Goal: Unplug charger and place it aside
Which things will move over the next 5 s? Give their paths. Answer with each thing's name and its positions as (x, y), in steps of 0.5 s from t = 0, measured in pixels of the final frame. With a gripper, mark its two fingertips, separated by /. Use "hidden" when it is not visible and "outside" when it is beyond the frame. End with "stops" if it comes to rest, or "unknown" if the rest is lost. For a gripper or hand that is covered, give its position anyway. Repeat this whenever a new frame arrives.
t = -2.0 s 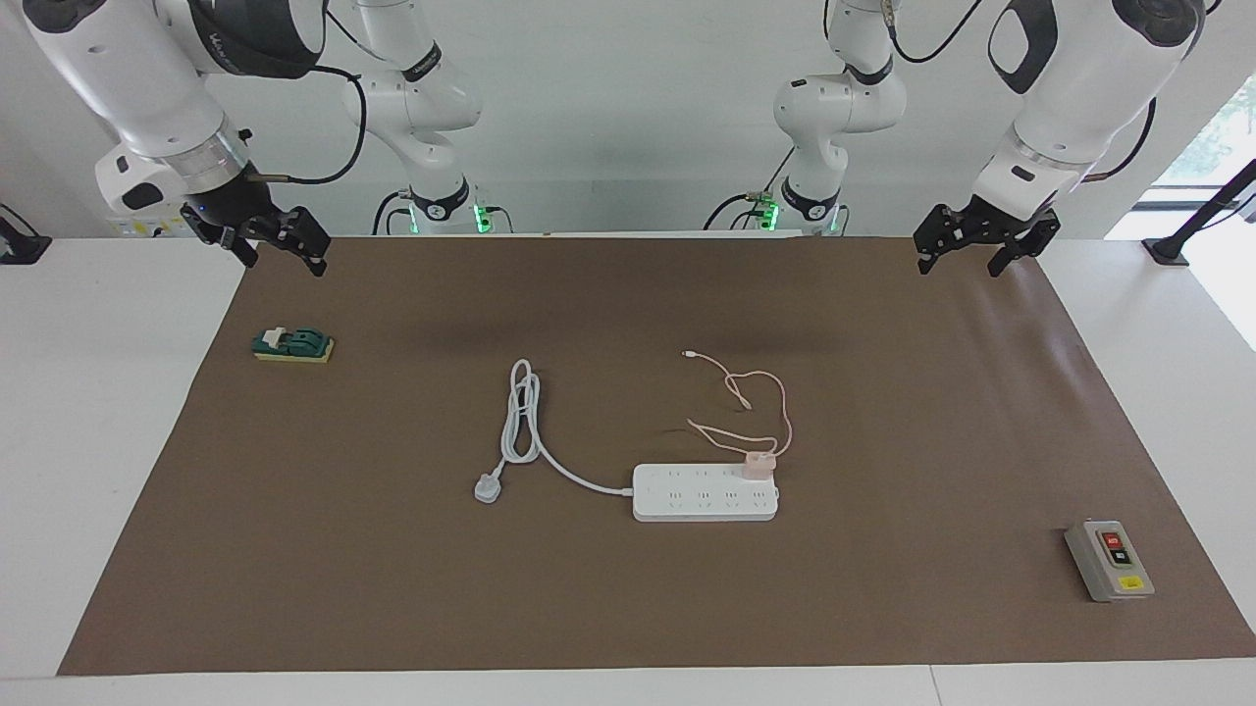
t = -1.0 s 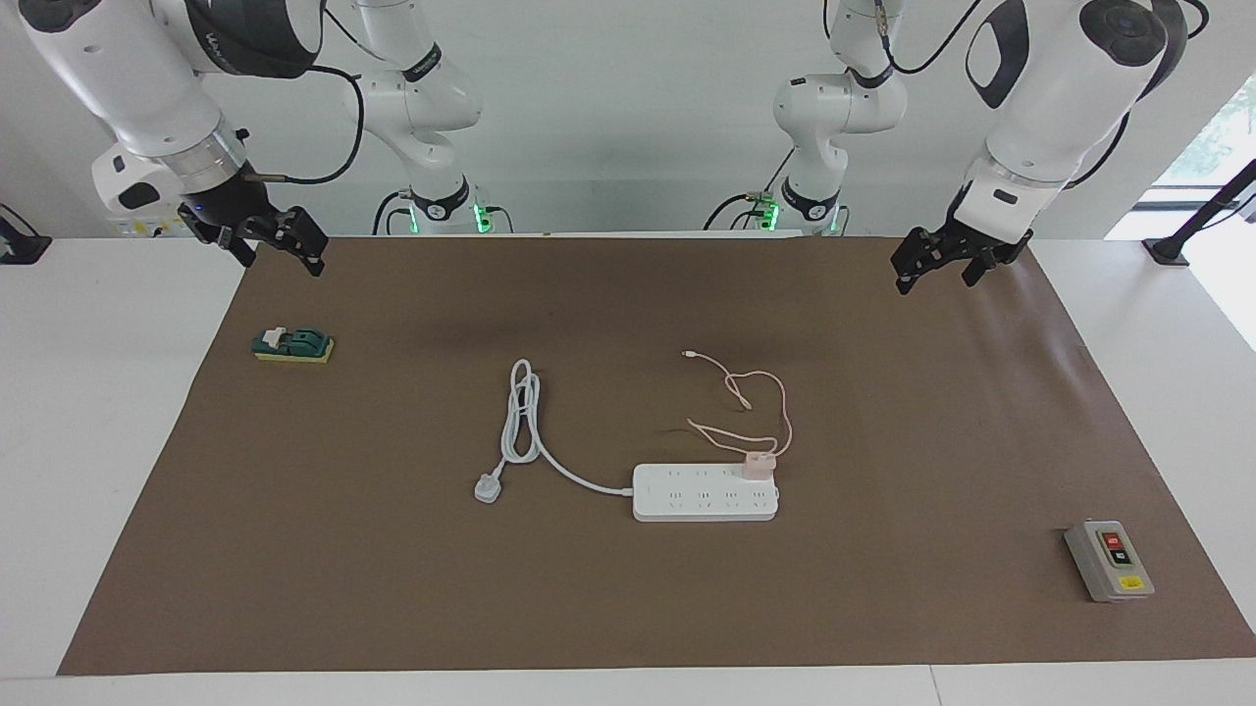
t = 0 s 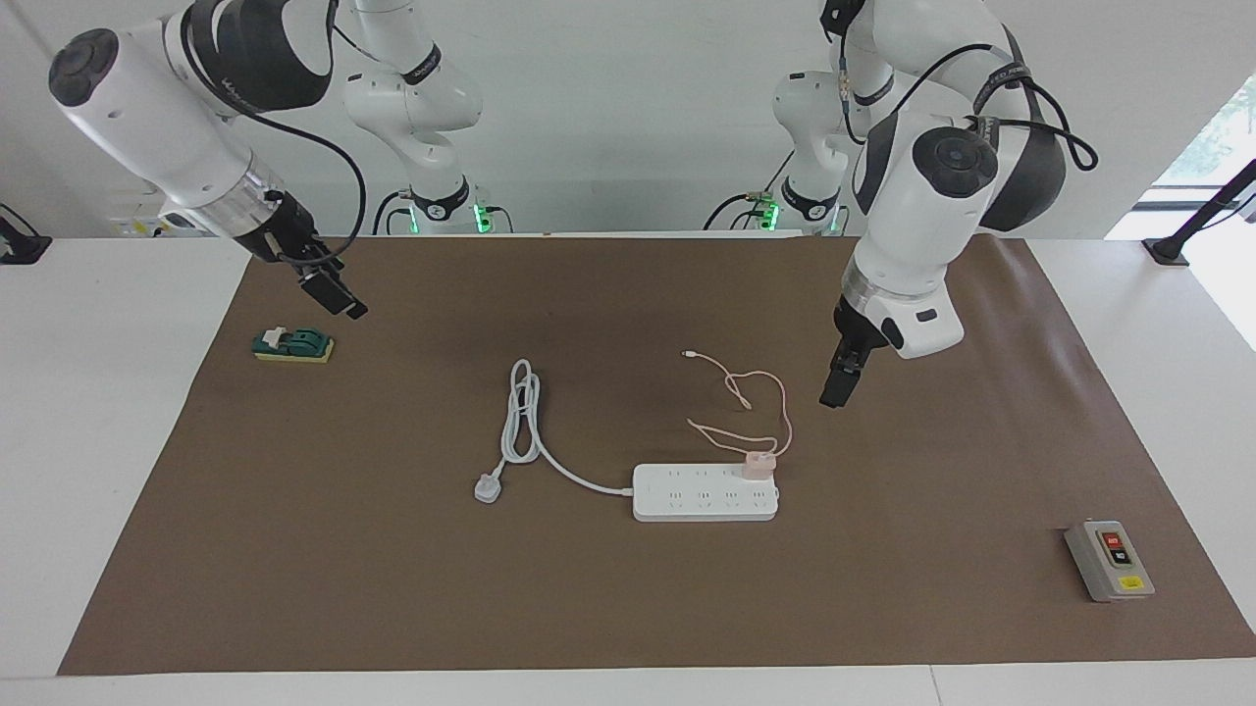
robot's left gripper: (833, 399)/(850, 350) (797, 441)/(800, 387) (779, 462)/(775, 408) (774, 486)/(768, 432) (769, 491)/(764, 438) (767, 491)/(762, 439) (767, 490)/(763, 438) (764, 479)/(762, 454) stops
robot's right gripper: (335, 270)/(358, 310) (397, 299)/(402, 349) (456, 336)/(457, 386) (515, 357)/(516, 407) (580, 386)/(584, 433) (596, 402)/(601, 448) (614, 415)/(620, 463) (613, 431)/(620, 479) (625, 448)/(632, 497) (640, 461)/(646, 511) (641, 465)/(647, 516)

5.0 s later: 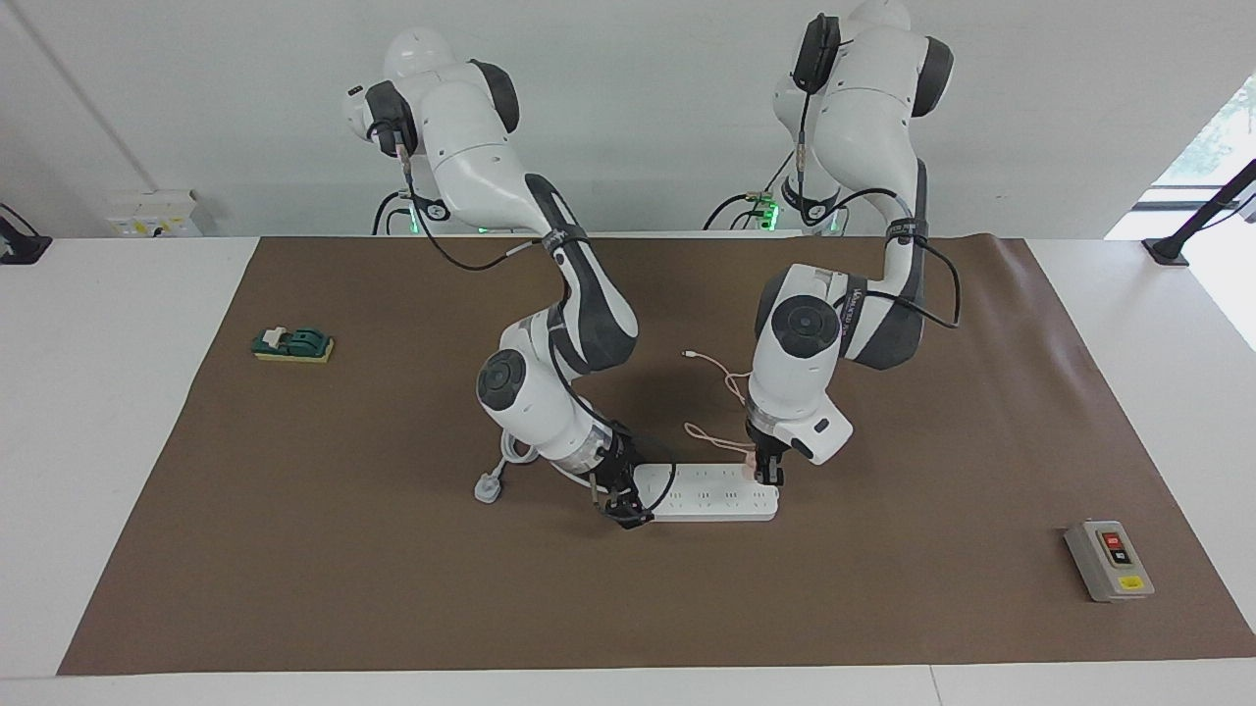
pink charger with cable: (760, 465) (760, 465) (760, 465) (766, 457) (776, 444) (796, 422) (839, 393) (867, 366) (869, 343) stops
robot's left gripper: (764, 476)/(762, 459) (764, 476)/(762, 459) (764, 476)/(763, 459) (765, 475)/(763, 457) (790, 449)/(788, 431) (791, 441)/(794, 424) (837, 402)/(851, 390) (871, 368)/(889, 362) (865, 338)/(881, 336) (852, 342)/(868, 342) (864, 344)/(893, 345)
robot's right gripper: (640, 466)/(647, 517) (637, 471)/(643, 518) (637, 471)/(643, 518) (637, 471)/(643, 518) (637, 471)/(643, 518) (637, 471)/(643, 518) (637, 471)/(643, 518) (636, 471)/(643, 518) (633, 470)/(639, 521) (609, 453)/(621, 505) (486, 389)/(526, 427)

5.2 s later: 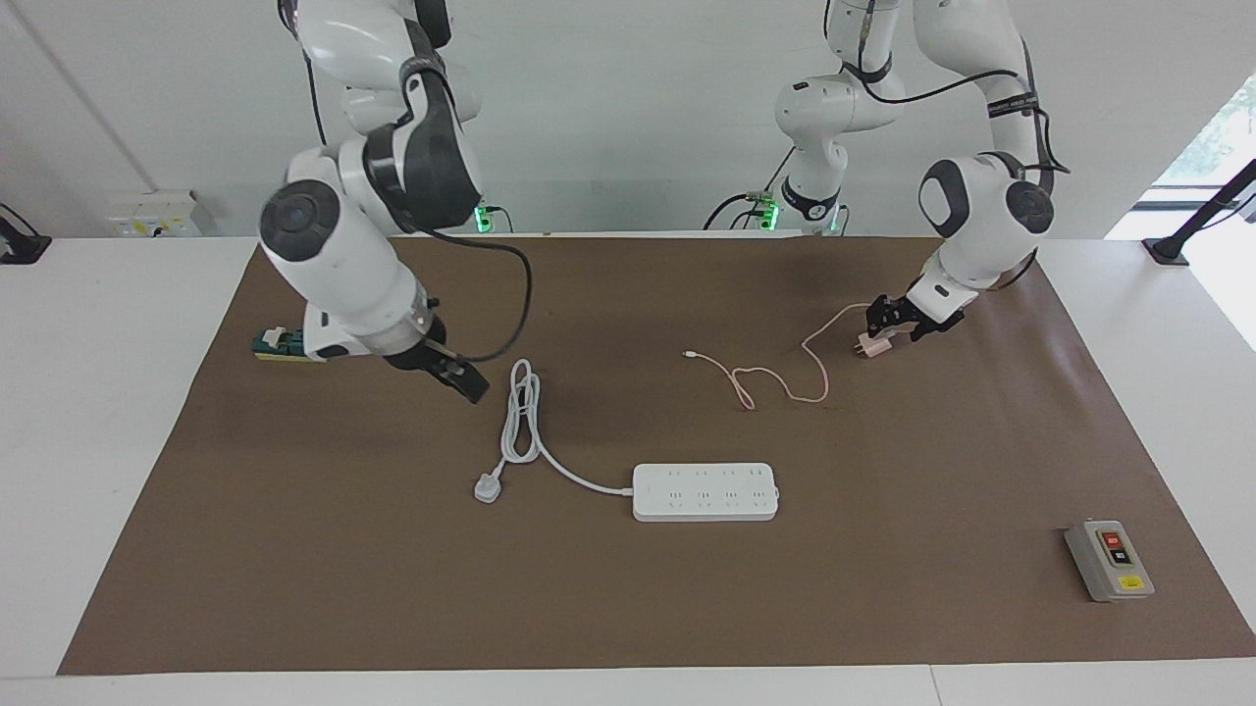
robot's left gripper: (875, 333)/(915, 336) (929, 307)/(980, 308) (956, 299)/(1011, 292) (966, 268)/(1025, 261) (950, 267)/(1010, 261) (925, 267)/(987, 266) stops
robot's right gripper: (424, 363)/(472, 393) (300, 305)/(365, 318) (272, 276)/(339, 284) (262, 264)/(332, 269) (253, 272)/(321, 277) (254, 265)/(323, 269) (251, 271)/(320, 275) (252, 270)/(322, 274) (247, 260)/(317, 264) stops

